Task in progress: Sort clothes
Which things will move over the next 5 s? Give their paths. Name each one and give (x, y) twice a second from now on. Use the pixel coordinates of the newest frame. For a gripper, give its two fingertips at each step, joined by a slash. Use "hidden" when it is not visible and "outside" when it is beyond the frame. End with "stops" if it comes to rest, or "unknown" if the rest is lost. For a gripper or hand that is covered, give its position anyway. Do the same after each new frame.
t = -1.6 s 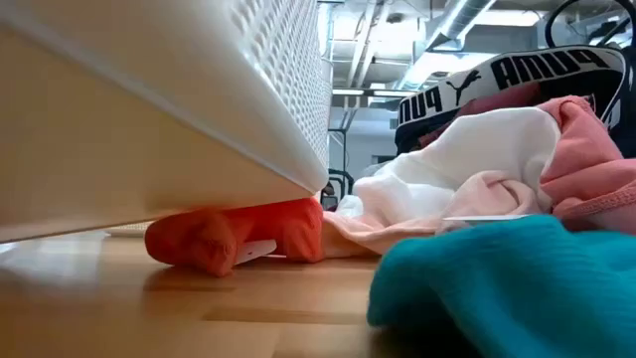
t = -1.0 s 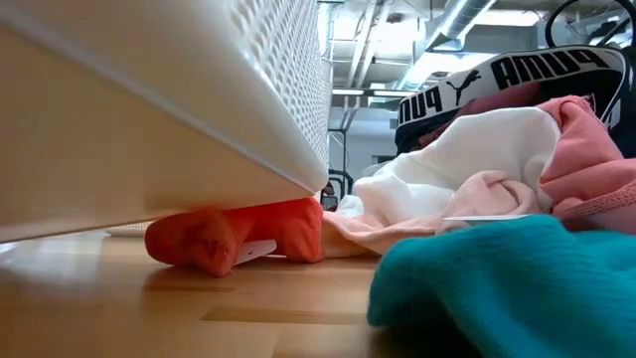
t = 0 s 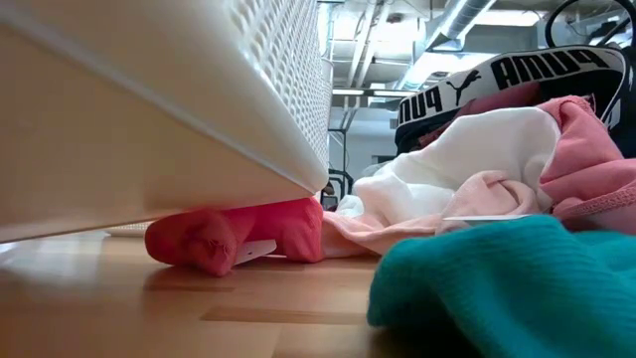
pink garment: (596, 174) (596, 174) (596, 174) (596, 174) (596, 174) (596, 174) (595, 174) (592, 175) (591, 175) (574, 181) (557, 185)
navy Puma underwear: (522, 107) (522, 107) (522, 107) (522, 107) (522, 107) (522, 107) (520, 108) (516, 109) (515, 109) (490, 109) (475, 111)
teal sock: (517, 288) (517, 288) (517, 288) (517, 288) (517, 288) (517, 288) (516, 289) (515, 289) (515, 289) (495, 292) (472, 295)
robot's left gripper: (87, 48)/(43, 29) (87, 48)/(42, 28) (87, 48)/(42, 28) (87, 48)/(42, 28) (87, 48)/(42, 28) (87, 48)/(42, 29) (87, 48)/(43, 28) (95, 48)/(55, 38) (97, 49)/(57, 39) (97, 49)/(58, 34) (99, 41)/(60, 22)
robot's right gripper: (578, 236)/(555, 244) (578, 236)/(555, 244) (578, 236)/(555, 244) (578, 236)/(555, 244) (578, 236)/(555, 244) (578, 236)/(555, 244) (578, 237)/(553, 243) (564, 231)/(543, 239) (556, 227)/(536, 234) (531, 198)/(513, 207) (522, 190)/(507, 202)

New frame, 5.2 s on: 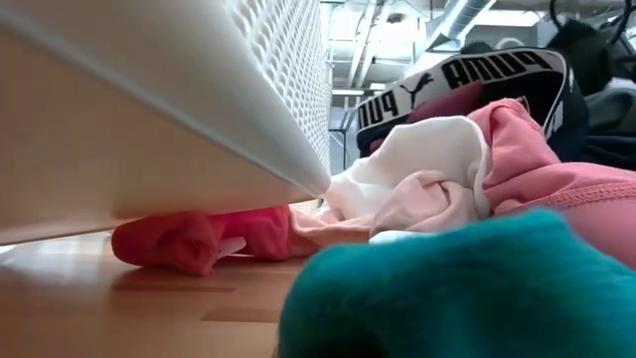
black garment: (566, 85) (542, 62) (579, 81) (590, 92) stops
robot's left gripper: (103, 43)/(66, 24) (111, 44)/(77, 25) (111, 44)/(78, 25) (113, 36)/(80, 16) (113, 35)/(80, 16) (112, 34)/(79, 12) outside outside outside outside outside
robot's right gripper: (511, 173)/(496, 186) (486, 35)/(469, 52) (505, 112)/(499, 125) (499, 159)/(505, 157) (525, 205)/(531, 197) (483, 160)/(492, 155) (448, 51)/(448, 57) outside/(481, 8) (501, 4)/(480, 21) (514, 54)/(500, 60) (495, 76)/(484, 79)

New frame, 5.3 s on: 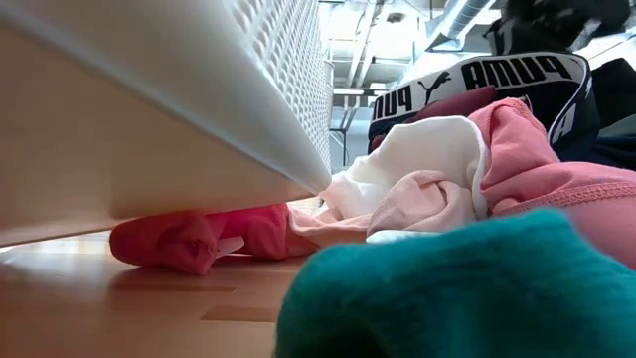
black garment: (586, 94) (492, 68) (482, 40) (476, 33) (469, 28) (404, 21) (339, 13) (319, 6) hidden hidden hidden
white laundry basket: (155, 102) (155, 102) (155, 102) (155, 102) (155, 102) (155, 102) (155, 102) (155, 102) (155, 102) (149, 104) (141, 107)
robot's left gripper: outside outside outside outside outside outside outside outside (254, 68)/(254, 68) (226, 147)/(226, 147) (224, 147)/(226, 145)
robot's right gripper: (482, 106)/(477, 105) outside outside outside outside outside outside outside outside outside outside

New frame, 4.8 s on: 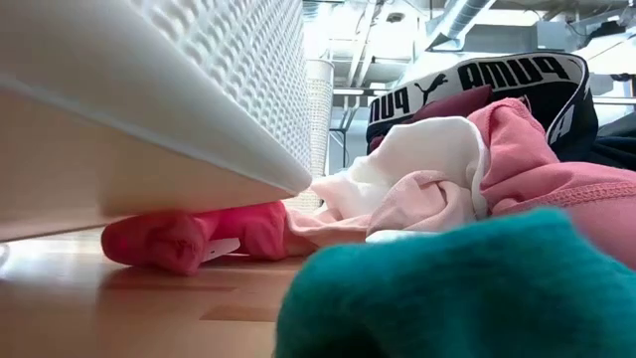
pink garment: (553, 185) (553, 185) (553, 185) (553, 185) (553, 185) (550, 187) (548, 190) (536, 163) (531, 135) (532, 128) (529, 120)
navy Puma underwear: (485, 113) (485, 113) (485, 113) (485, 113) (485, 113) (486, 121) (488, 130) (497, 128) (505, 123) stops
teal sock: (463, 295) (463, 295) (463, 295) (463, 295) (463, 295) (463, 295) (463, 295) (458, 297) (449, 299) (445, 299) (443, 299)
robot's left gripper: (224, 146)/(225, 145) (232, 133)/(237, 130) (249, 47)/(252, 37) outside outside outside outside outside outside outside outside
robot's right gripper: outside outside outside outside outside (541, 39)/(489, 57) (483, 175)/(458, 168) (467, 101)/(466, 101) outside stops

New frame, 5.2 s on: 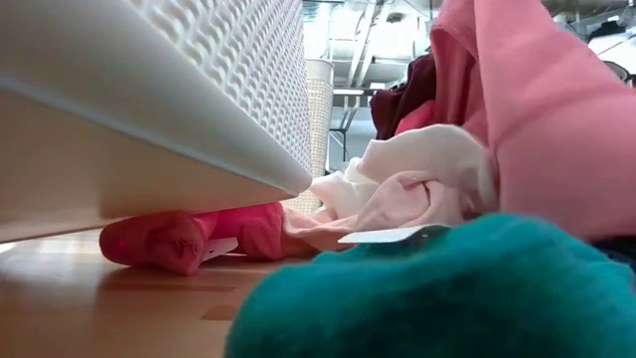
pink garment: (527, 114) (419, 31) hidden hidden (343, 4) hidden hidden hidden hidden hidden hidden
navy Puma underwear: (507, 121) (497, 129) (493, 129) stops
robot's right gripper: outside outside outside outside outside outside outside outside outside (472, 0)/(456, 13) (472, 63)/(445, 80)

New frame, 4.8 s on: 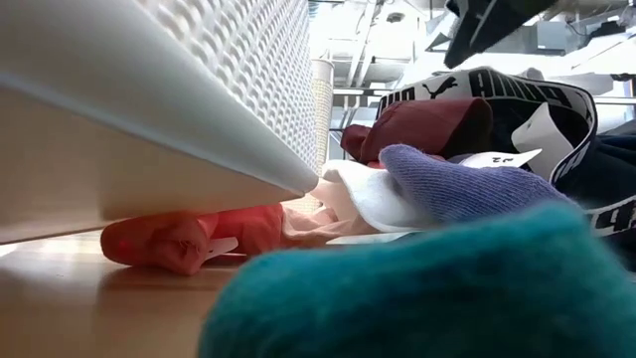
navy Puma underwear: (492, 129) (490, 139) (492, 142) (490, 113) (488, 83) (420, 39) (384, 10) (367, 4) (343, 9) (326, 17) (310, 25)
robot's left gripper: outside outside outside outside outside outside outside outside outside outside (272, 31)/(272, 31)
robot's right gripper: (477, 50)/(449, 67) (470, 112)/(452, 118) (471, 112)/(469, 112) (460, 10)/(460, 10) outside outside outside outside outside outside outside

